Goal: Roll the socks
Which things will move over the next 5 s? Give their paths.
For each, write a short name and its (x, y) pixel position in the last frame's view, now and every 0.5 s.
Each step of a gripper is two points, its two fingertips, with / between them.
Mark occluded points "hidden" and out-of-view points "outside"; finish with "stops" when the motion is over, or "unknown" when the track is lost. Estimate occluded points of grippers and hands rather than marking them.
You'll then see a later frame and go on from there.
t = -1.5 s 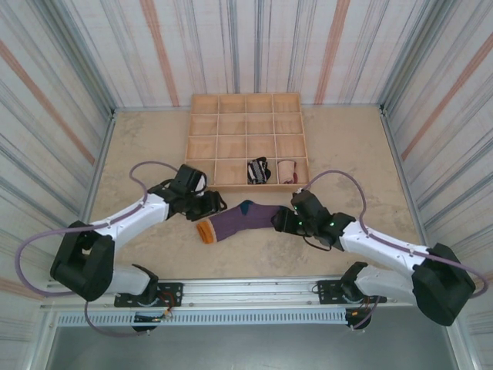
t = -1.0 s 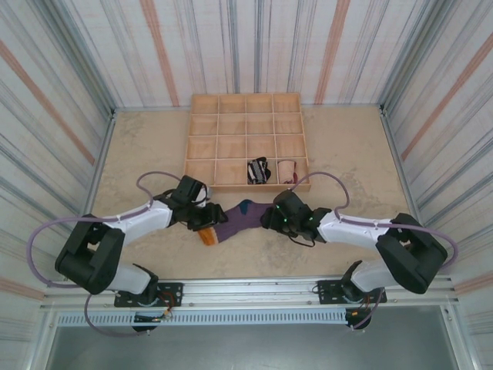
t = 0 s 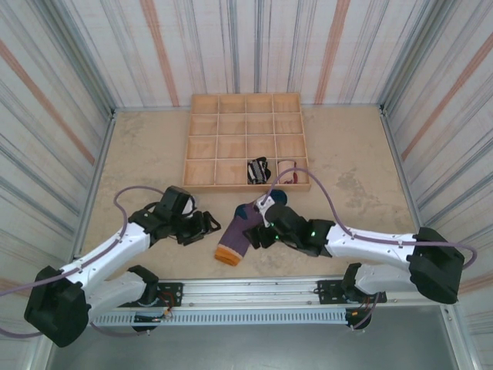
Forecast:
purple sock with orange cuff: (248, 224) (248, 222) (249, 221) (250, 219) (253, 212) (252, 214) (251, 214) (252, 213) (251, 213) (248, 215) (245, 217)
robot's left gripper: (204, 236)/(220, 228) (200, 241)/(217, 232) (200, 242)/(217, 233) (200, 240)/(217, 231) (203, 239)/(217, 229) (208, 243)/(219, 238) (210, 234)/(218, 231) (215, 231)/(219, 229) (214, 231)/(216, 230) (210, 235)/(212, 235) (209, 237)/(211, 237)
robot's right gripper: (245, 232)/(263, 220) (234, 269)/(246, 250) (226, 268)/(235, 252) (230, 251)/(230, 251) (233, 240)/(234, 240) (228, 238)/(228, 238) (227, 237)/(227, 237) (227, 236)/(227, 236) (234, 234)/(243, 233) (218, 257)/(229, 242) (217, 251)/(223, 242)

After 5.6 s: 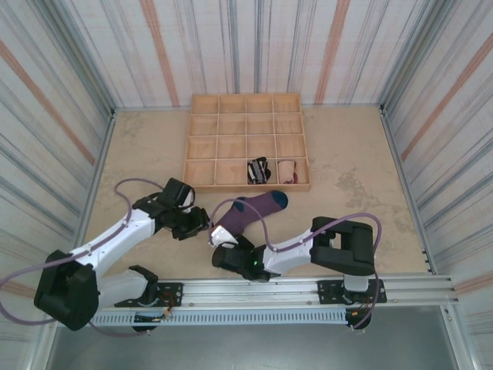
purple sock with orange cuff: (250, 213) (255, 208) (254, 207) (256, 205) (257, 205) (253, 208) (245, 213) (243, 216) (242, 218) (245, 216) (246, 215)
robot's left gripper: (197, 233)/(212, 226) (193, 240)/(207, 230) (202, 236)/(216, 228) (215, 223)/(227, 218) (224, 218)/(233, 215) (226, 218)/(227, 217) (214, 228)/(216, 227) (210, 234)/(211, 234) (210, 235)/(211, 234) (197, 236)/(213, 228) (193, 236)/(206, 226)
robot's right gripper: (227, 241)/(227, 240) (232, 236)/(232, 236) (236, 229)/(237, 229) (238, 226)/(238, 226) (238, 225)/(239, 225) (238, 220)/(243, 223) (227, 233)/(242, 225) (215, 255)/(225, 239) (217, 250)/(222, 240) (221, 241)/(222, 240) (227, 232)/(228, 232)

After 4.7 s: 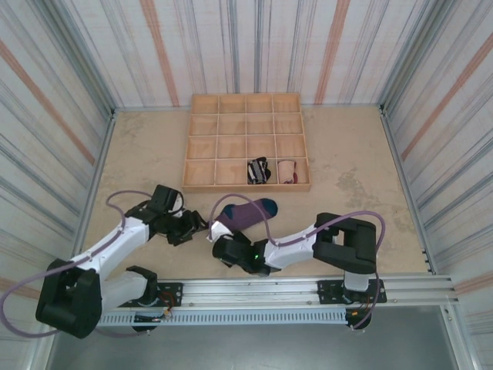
purple sock with orange cuff: (246, 215) (246, 214) (248, 213) (250, 211) (250, 209) (243, 215) (240, 222) (239, 222) (241, 217) (245, 212) (247, 209)
robot's left gripper: (193, 237)/(208, 227) (195, 236)/(208, 226) (205, 232)/(217, 225) (219, 219)/(227, 215) (224, 214)/(225, 214) (218, 223)/(219, 223) (213, 230)/(214, 230) (212, 232)/(213, 231) (196, 236)/(214, 228) (197, 232)/(211, 222) (206, 230)/(218, 224)
robot's right gripper: (222, 239)/(223, 238) (228, 232)/(229, 232) (233, 228)/(233, 229) (235, 227)/(236, 227) (237, 223)/(240, 224) (233, 234)/(245, 228) (216, 252)/(224, 238) (222, 245)/(225, 240) (226, 238)/(227, 237) (234, 228)/(235, 227) (237, 224)/(238, 225)

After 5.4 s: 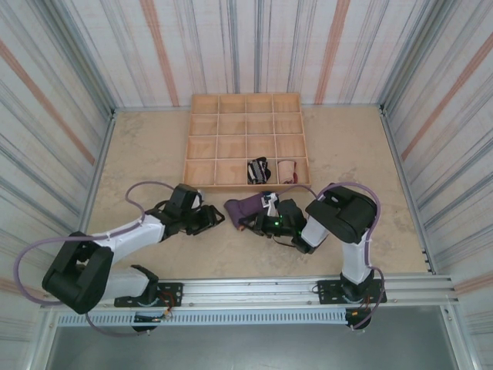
purple sock with orange cuff: (250, 207) (253, 205) (253, 204) (248, 210) (243, 216) (237, 219) (232, 218) (229, 211) (228, 207) (229, 204) (231, 203)
robot's left gripper: (211, 224)/(224, 218) (225, 212)/(237, 207) (233, 208)/(238, 206) (229, 210)/(231, 210) (220, 221)/(222, 220) (218, 225)/(220, 224) (209, 228)/(219, 222) (198, 234)/(213, 223) (194, 235)/(209, 224) (197, 231)/(209, 223) (208, 212)/(220, 205)
robot's right gripper: (241, 222)/(241, 222) (245, 220)/(246, 220) (245, 218)/(246, 219) (244, 225)/(254, 224) (226, 243)/(238, 231) (222, 243)/(231, 231) (226, 235)/(226, 234) (222, 230)/(223, 229) (225, 221)/(226, 221) (227, 214)/(228, 214) (229, 212)/(230, 213)

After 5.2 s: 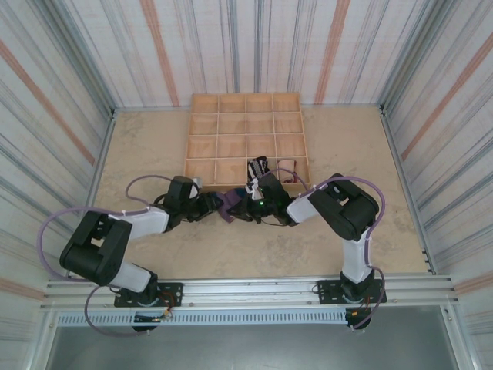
purple sock with orange cuff: (232, 203) (232, 203) (228, 218) (223, 233) (222, 233) (222, 229) (221, 220) (222, 215) (225, 215) (227, 214) (229, 213)
robot's left gripper: (212, 208)/(222, 203) (220, 205)/(223, 203) (210, 219)/(214, 217) (210, 236)/(213, 234) (209, 237)/(213, 235) (203, 236)/(218, 225) (197, 236)/(211, 225) (197, 238)/(210, 227) (203, 229)/(214, 220) (208, 222)/(218, 215) (219, 216)/(225, 212)
robot's right gripper: (229, 212)/(230, 213) (232, 211)/(237, 214) (225, 233)/(240, 225) (208, 259)/(218, 240) (218, 245)/(221, 240) (219, 243)/(220, 241) (221, 233)/(223, 231) (222, 226)/(223, 225) (226, 225)/(227, 225) (228, 225)/(230, 225) (230, 223)/(231, 224)

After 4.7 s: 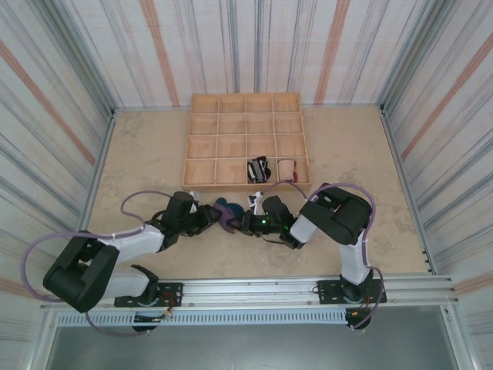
purple sock with orange cuff: (228, 214) (230, 213) (227, 216) (224, 218) (223, 218) (227, 214) (232, 212) (234, 210) (239, 209) stops
robot's left gripper: (212, 220)/(221, 214) (221, 214)/(224, 212) (218, 218)/(220, 216) (216, 222)/(219, 220) (213, 224)/(219, 220) (209, 226)/(221, 218) (215, 219)/(226, 212) (226, 210)/(230, 207) (233, 207)/(236, 206) (239, 207)/(241, 206) (234, 208)/(243, 205)
robot's right gripper: (229, 224)/(230, 225) (231, 222)/(234, 223) (226, 237)/(239, 230) (218, 236)/(231, 224) (224, 229)/(225, 228) (232, 221)/(233, 221) (237, 217)/(238, 217) (237, 216)/(238, 216) (241, 212)/(253, 215) (242, 210)/(252, 212) (244, 211)/(245, 211)

